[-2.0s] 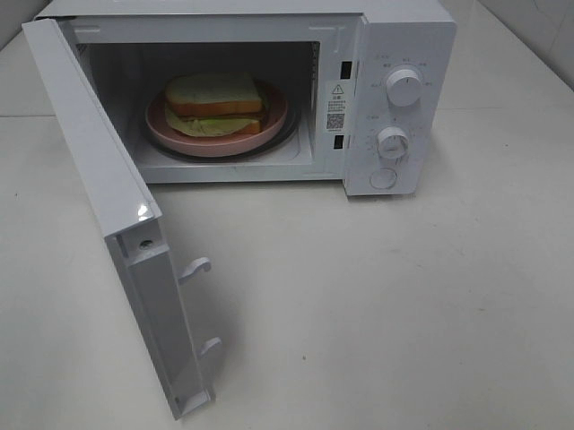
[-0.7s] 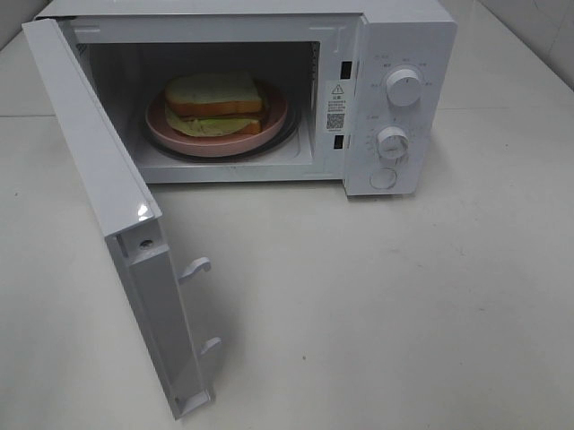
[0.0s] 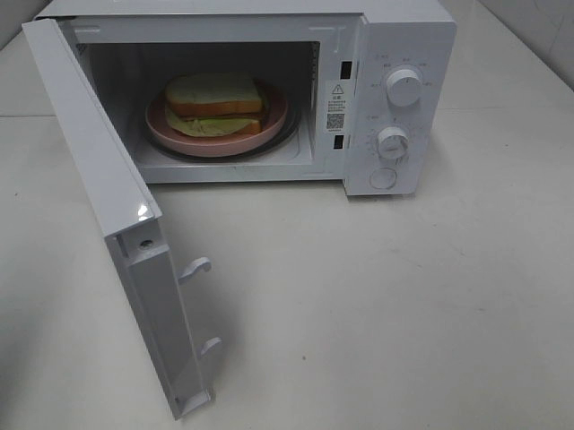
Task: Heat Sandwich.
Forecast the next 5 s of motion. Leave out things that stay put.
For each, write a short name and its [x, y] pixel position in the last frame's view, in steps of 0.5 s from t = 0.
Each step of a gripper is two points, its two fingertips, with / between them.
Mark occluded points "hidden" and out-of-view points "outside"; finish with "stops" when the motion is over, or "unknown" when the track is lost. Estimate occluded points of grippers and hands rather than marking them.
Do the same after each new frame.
white microwave door: [118, 210] [118, 210] [118, 210] [118, 210] [134, 203] [173, 154] [205, 115] [207, 117] [204, 115] [204, 111] [204, 108]
left gripper: outside outside outside [9, 150]/[23, 194] [71, 142]/[83, 185] [142, 127]/[156, 168] [214, 111]/[230, 149] [281, 88]/[302, 124] [317, 73]/[341, 107] [329, 65]/[352, 101] [337, 63]/[361, 97]

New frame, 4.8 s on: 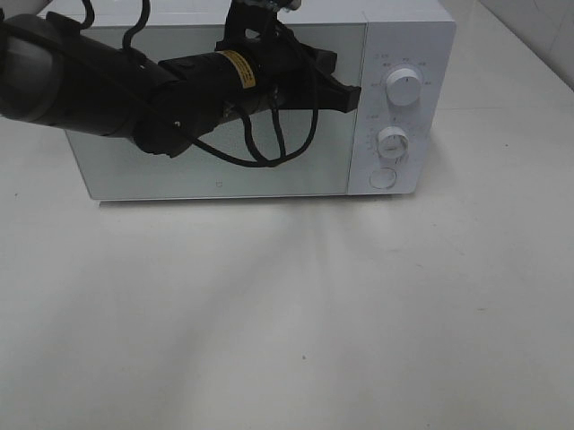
left gripper: [335, 61]/[359, 97] [339, 65]/[365, 97] [343, 69]/[372, 98] [336, 99]/[367, 129] [320, 150]/[325, 184] [256, 223]/[244, 275] outside outside outside outside outside

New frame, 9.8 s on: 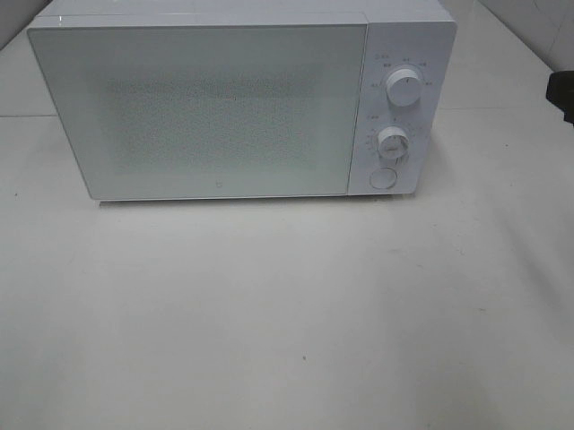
right gripper: [549, 88]/[572, 79] [521, 104]/[555, 106] [494, 120]/[538, 133] [459, 139]/[511, 152] [421, 161]/[477, 167] [396, 173]/[456, 174] [389, 165]/[447, 167] [374, 151]/[427, 152] [370, 147]/[423, 148] [367, 143]/[419, 145] [371, 141]/[412, 143]

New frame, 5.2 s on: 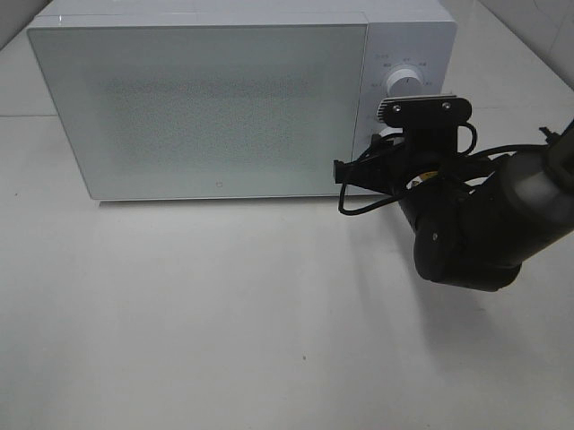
right gripper: [375, 141]/[409, 142] [375, 141]/[409, 142] [378, 134]/[407, 150] [387, 127]/[398, 158] [392, 127]/[392, 158] [394, 126]/[389, 159] [393, 126]/[388, 160] [391, 120]/[383, 166] [392, 116]/[381, 177] [403, 125]/[399, 185] [390, 148]/[408, 211]

